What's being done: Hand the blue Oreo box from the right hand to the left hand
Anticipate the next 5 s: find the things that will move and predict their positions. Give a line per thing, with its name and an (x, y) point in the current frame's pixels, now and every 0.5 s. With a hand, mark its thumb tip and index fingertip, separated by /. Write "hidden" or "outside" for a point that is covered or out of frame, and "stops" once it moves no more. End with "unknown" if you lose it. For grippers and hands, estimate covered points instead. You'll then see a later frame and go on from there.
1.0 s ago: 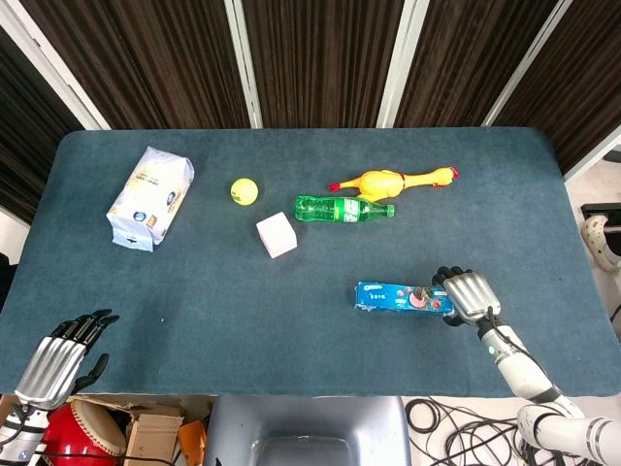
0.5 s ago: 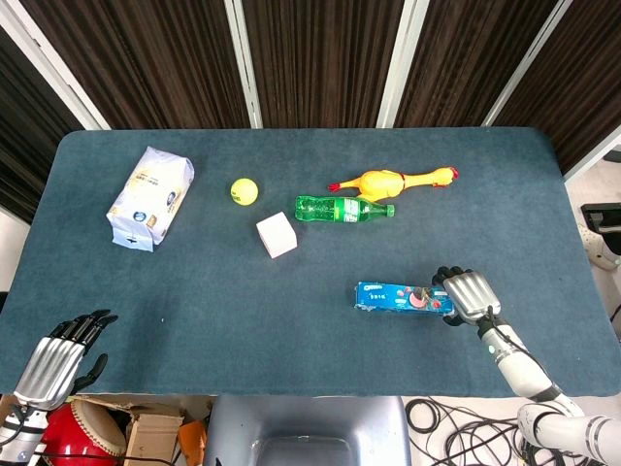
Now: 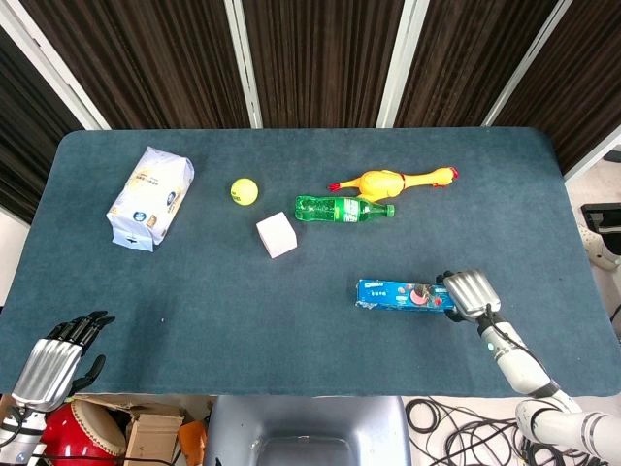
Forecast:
blue Oreo box: (406, 296) (385, 299) (335, 305) (277, 316) (237, 319) (231, 327) (228, 328) (217, 324) (188, 313) (163, 310) (153, 317)
left robot hand: (103, 356)/(115, 317) (106, 360)/(119, 321) (112, 358)/(125, 320) (157, 348)/(172, 299) (191, 358)/(213, 304) (214, 356)/(236, 303) (213, 350)/(229, 311) (199, 347)/(212, 308) (169, 336)/(180, 298) (144, 332)/(152, 295) (137, 338)/(143, 303)
right robot hand: (445, 312)/(437, 281) (430, 312)/(419, 281) (385, 314)/(372, 281) (328, 320)/(314, 286) (290, 320)/(276, 286) (282, 324)/(268, 290) (280, 325)/(267, 291) (291, 329)/(267, 280) (342, 336)/(314, 271) (417, 338)/(400, 275) (464, 342)/(460, 279)

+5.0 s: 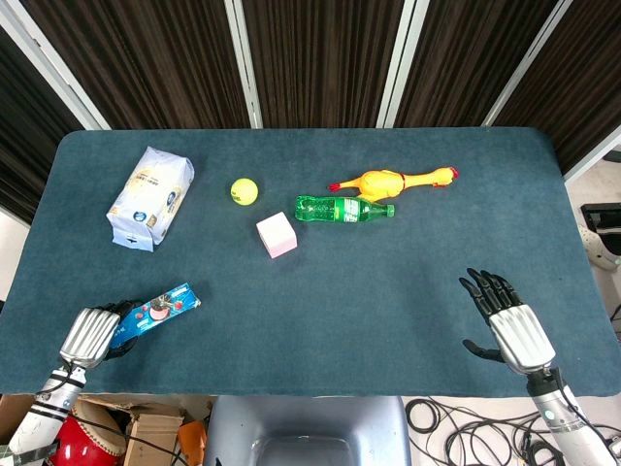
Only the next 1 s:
left robot hand: (137, 338)/(143, 303) (135, 340)/(146, 289) (110, 341)/(111, 285)

